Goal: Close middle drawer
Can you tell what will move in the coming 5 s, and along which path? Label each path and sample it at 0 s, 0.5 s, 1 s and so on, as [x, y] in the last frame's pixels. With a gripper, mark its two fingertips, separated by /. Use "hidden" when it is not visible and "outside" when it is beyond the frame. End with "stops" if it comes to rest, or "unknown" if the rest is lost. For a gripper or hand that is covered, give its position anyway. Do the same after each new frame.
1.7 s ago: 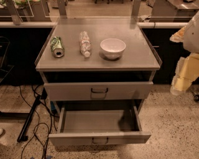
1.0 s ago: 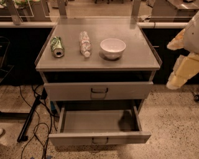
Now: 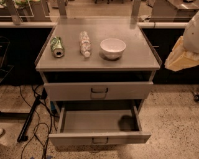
robot gripper: [165, 64]/[166, 67] [165, 71]/[166, 74] [162, 87]/[163, 90] [156, 109]/[157, 112] [154, 116]/[155, 120] [151, 122]/[152, 126] [144, 138]/[145, 141] [139, 142]/[140, 145] [137, 143]/[138, 146] [134, 142]/[135, 145] [131, 142]/[132, 145]

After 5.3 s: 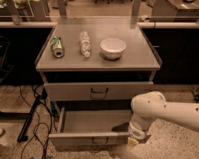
gray drawer with black handle: [99, 127] [99, 127] [99, 127] [99, 127] [99, 127] [99, 126] [99, 125] [99, 125] [99, 122] [99, 118] [99, 118]
robot gripper: [128, 141]/[130, 144] [125, 139]/[127, 142] [125, 141]/[127, 144] [123, 144]/[124, 146] [123, 143]/[124, 145] [123, 141]/[124, 144] [123, 140]/[124, 143] [123, 141]/[124, 143] [124, 132]/[121, 149] [125, 123]/[119, 153] [125, 125]/[120, 152]

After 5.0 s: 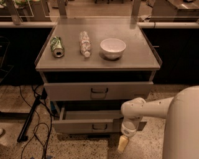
gray drawer with black handle: [99, 118] [99, 118] [99, 118] [99, 118] [99, 118] [99, 118] [99, 118] [99, 117] [99, 117] [99, 115] [99, 111]
robot gripper: [125, 125]/[120, 152] [124, 133]/[123, 146] [123, 139]/[124, 142] [122, 138]/[123, 141] [120, 136]/[122, 139] [120, 134]/[121, 136] [120, 129]/[121, 131] [120, 126]/[121, 129] [119, 126]/[121, 129] [121, 122]/[119, 131] [126, 112]/[113, 139]

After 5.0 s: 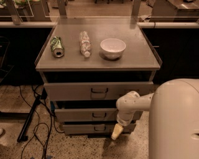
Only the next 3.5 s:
robot gripper: [126, 112]/[113, 139] [125, 114]/[115, 138] [123, 119]/[117, 134] [120, 121]/[119, 126] [119, 118]/[120, 121] [119, 117]/[120, 120] [119, 117]/[120, 120] [122, 120]/[123, 123]

